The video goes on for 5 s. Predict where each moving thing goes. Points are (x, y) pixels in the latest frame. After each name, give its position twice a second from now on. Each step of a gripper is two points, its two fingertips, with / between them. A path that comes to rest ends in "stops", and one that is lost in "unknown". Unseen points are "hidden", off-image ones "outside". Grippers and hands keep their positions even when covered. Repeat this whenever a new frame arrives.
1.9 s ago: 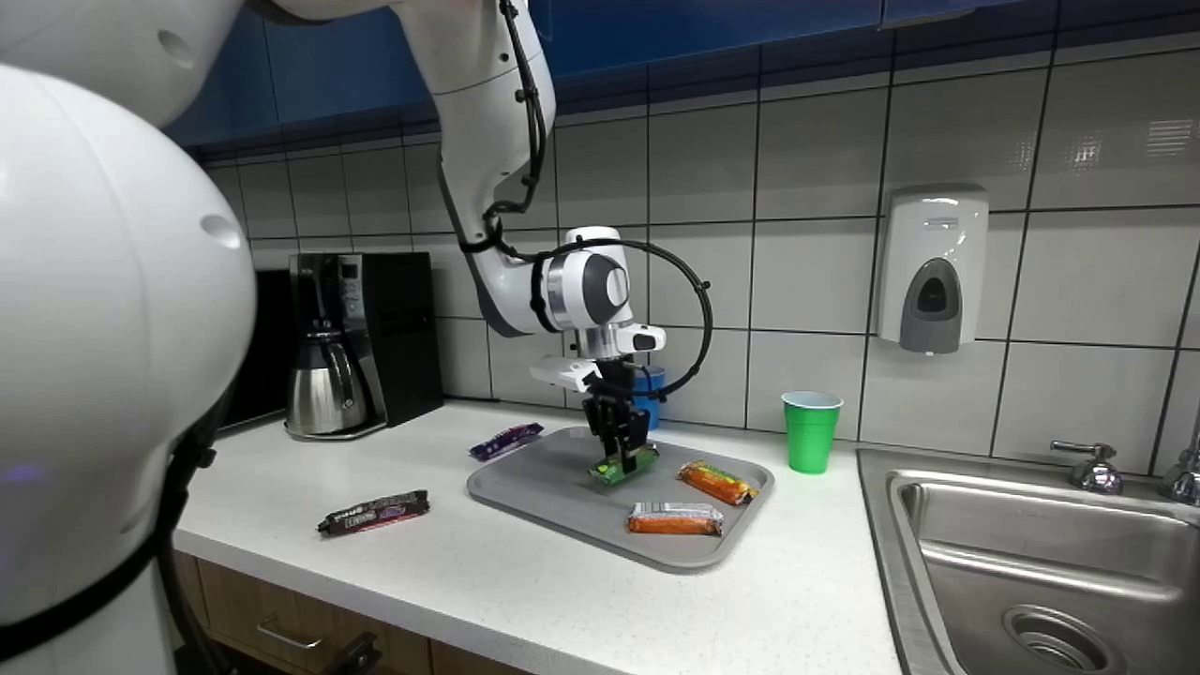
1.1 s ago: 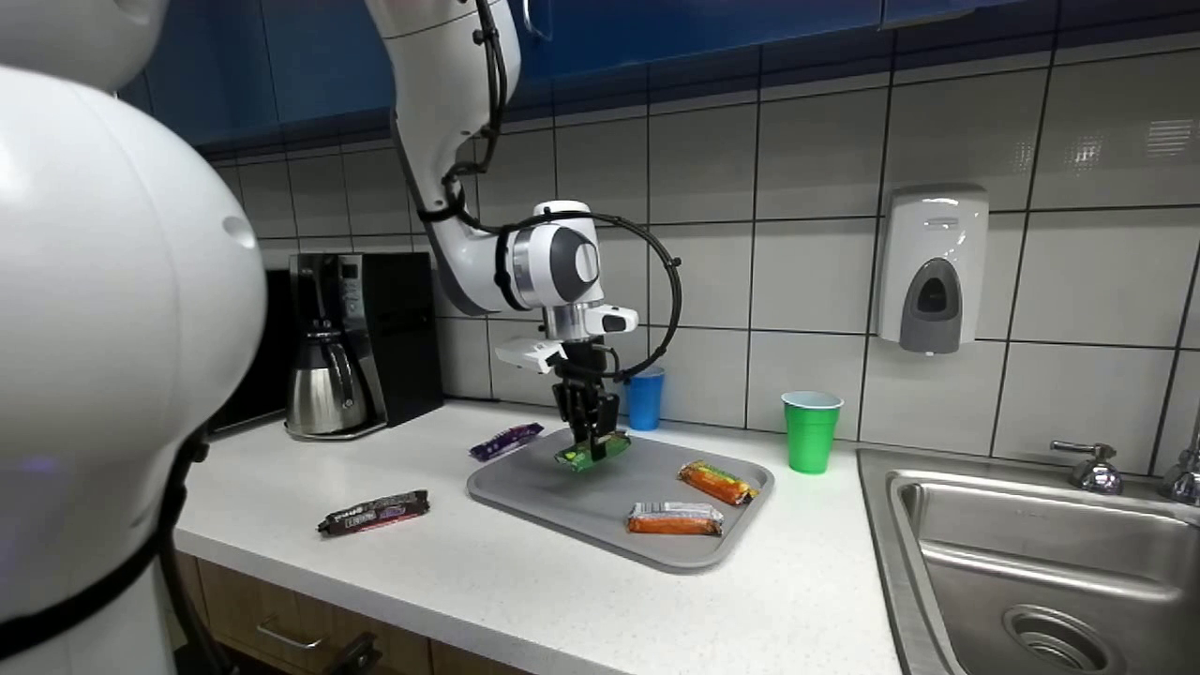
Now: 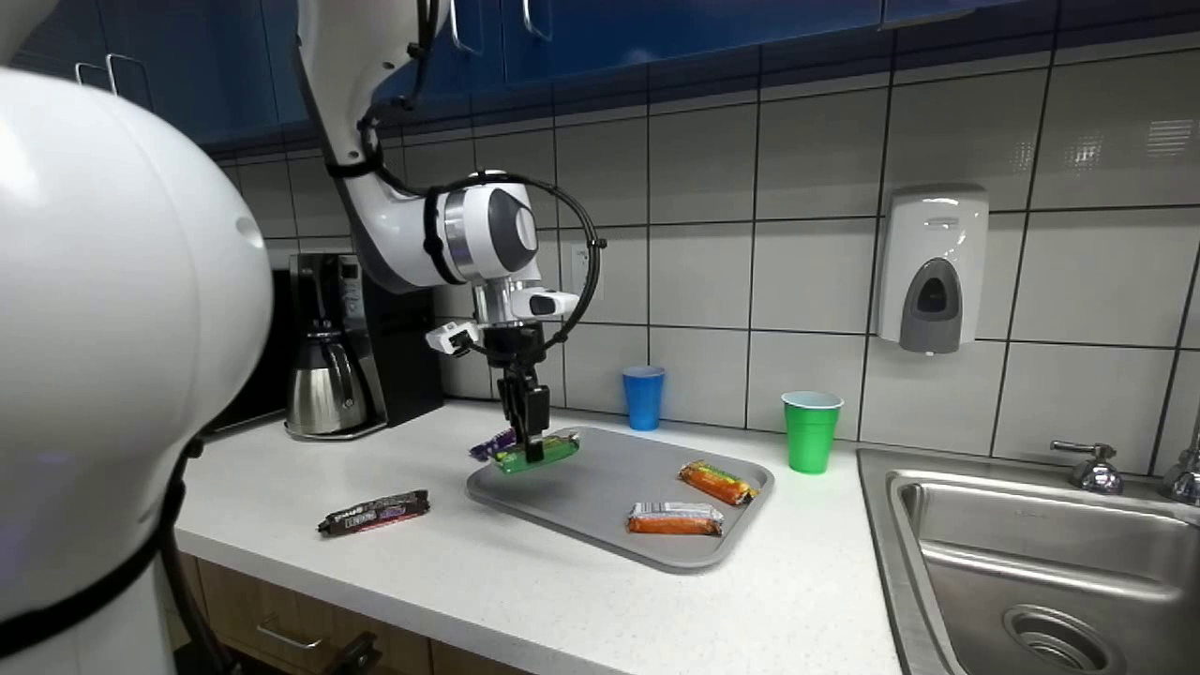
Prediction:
green snack bar: (536, 452) (511, 469) (486, 486) (477, 507) (473, 529) (471, 546) stops
gripper: (538, 459)/(526, 453) (507, 473)/(498, 466) (488, 492)/(480, 485) (474, 514)/(469, 506) (469, 536)/(466, 526) (466, 554)/(465, 542) (464, 557)/(462, 537) (471, 533)/(471, 508) (499, 510)/(501, 484) (542, 504)/(544, 477) (592, 499)/(592, 472)

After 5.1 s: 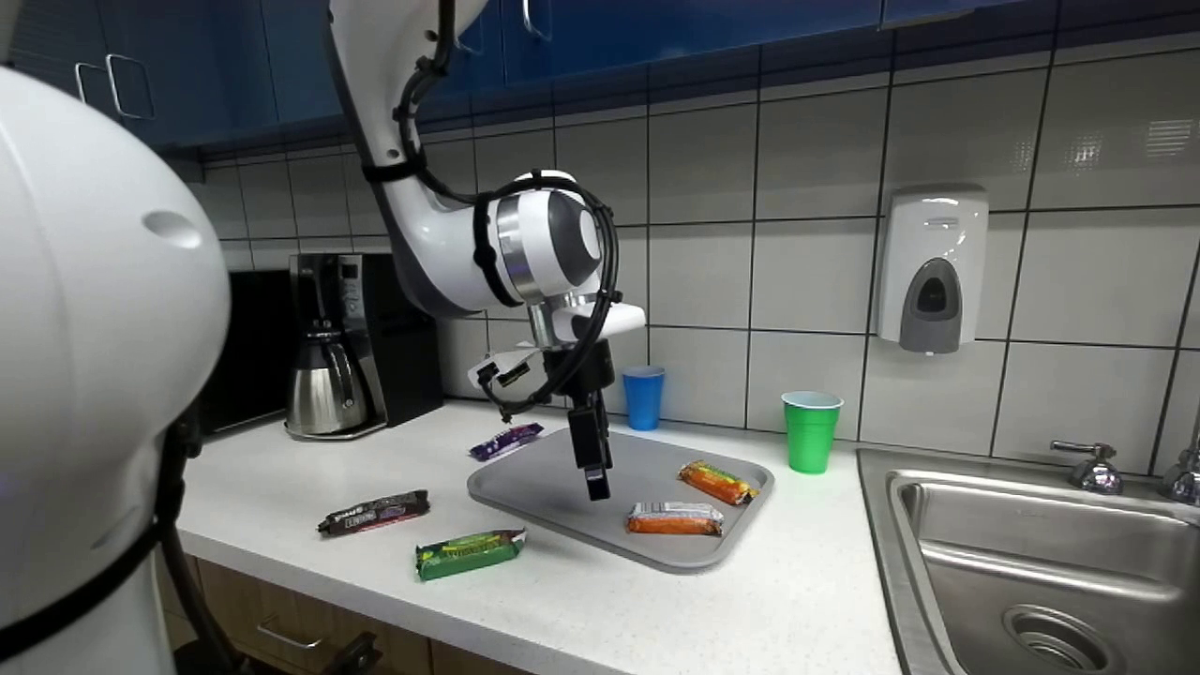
orange and white snack bar: (675, 519) (675, 519) (675, 519) (675, 519) (675, 519) (675, 519) (673, 514) (667, 500) (658, 486) (640, 486) (619, 495)
gripper: (605, 497)/(603, 470) (636, 503)/(634, 476) (664, 512)/(660, 485) (683, 522)/(677, 495) (686, 529)/(681, 501) (689, 532)/(687, 517) (688, 526)/(686, 513) (684, 510)/(681, 497) (673, 496)/(670, 483) (657, 495)/(654, 482) (636, 504)/(632, 490)

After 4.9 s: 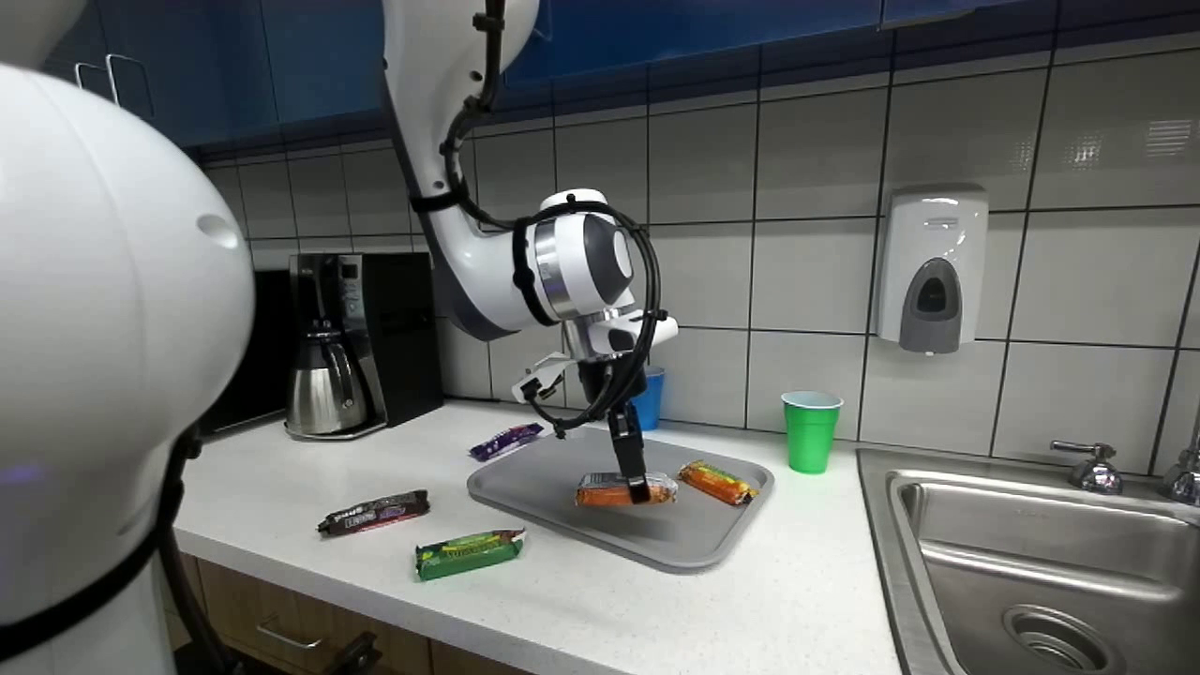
orange and white snack bar: (626, 489) (598, 509) (586, 529) (578, 546) (572, 567) (569, 583) stops
gripper: (643, 500)/(640, 487) (616, 520)/(613, 507) (603, 540)/(600, 525) (597, 559)/(595, 544) (589, 579)/(589, 563) (587, 589)/(587, 571) (587, 583)/(588, 549) (600, 550)/(599, 518) (619, 516)/(616, 486) (641, 488)/(637, 460) (661, 480)/(658, 452)

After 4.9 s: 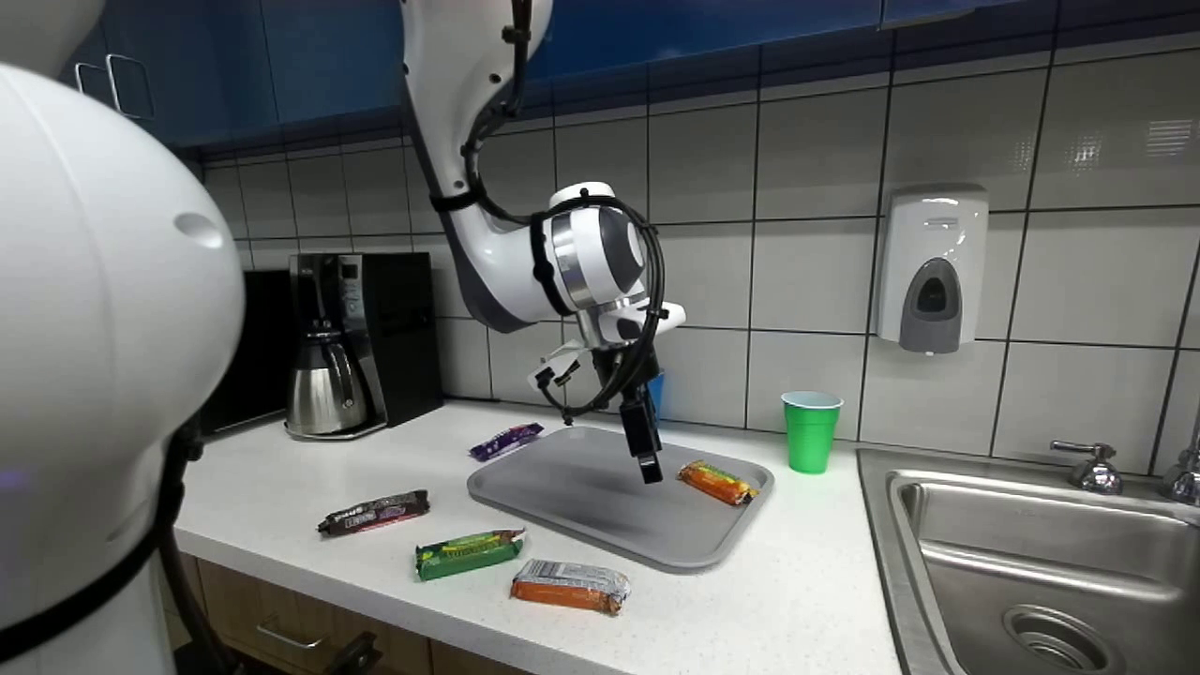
gripper: (657, 480)/(653, 452) (668, 481)/(670, 452) (679, 480)/(687, 451) (697, 479)/(709, 449) (710, 481)/(724, 452) (715, 491)/(729, 462) (718, 499)/(732, 472) (719, 510)/(732, 486) (724, 508)/(730, 496) (720, 504)/(726, 492) (724, 487)/(730, 474)

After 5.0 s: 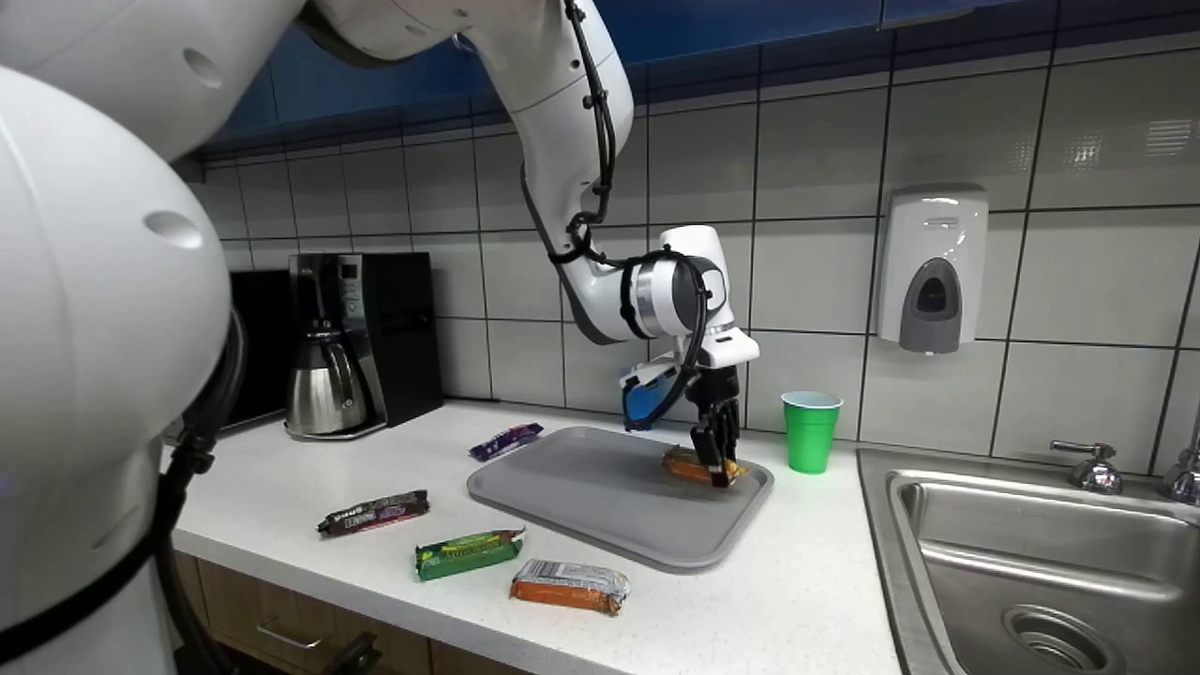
orange and yellow snack bar: (703, 467) (730, 471) (759, 478) (792, 504) (809, 538) (816, 569) (820, 598) (823, 621) (827, 632) stops
gripper: (724, 487)/(730, 474) (746, 482)/(753, 469) (786, 499)/(793, 485) (824, 529)/(830, 514) (845, 567)/(852, 550) (852, 599)/(861, 581) (858, 639)/(868, 619) (857, 664)/(868, 639) (851, 660)/(871, 613) (828, 621)/(847, 576) (772, 561)/(784, 524)

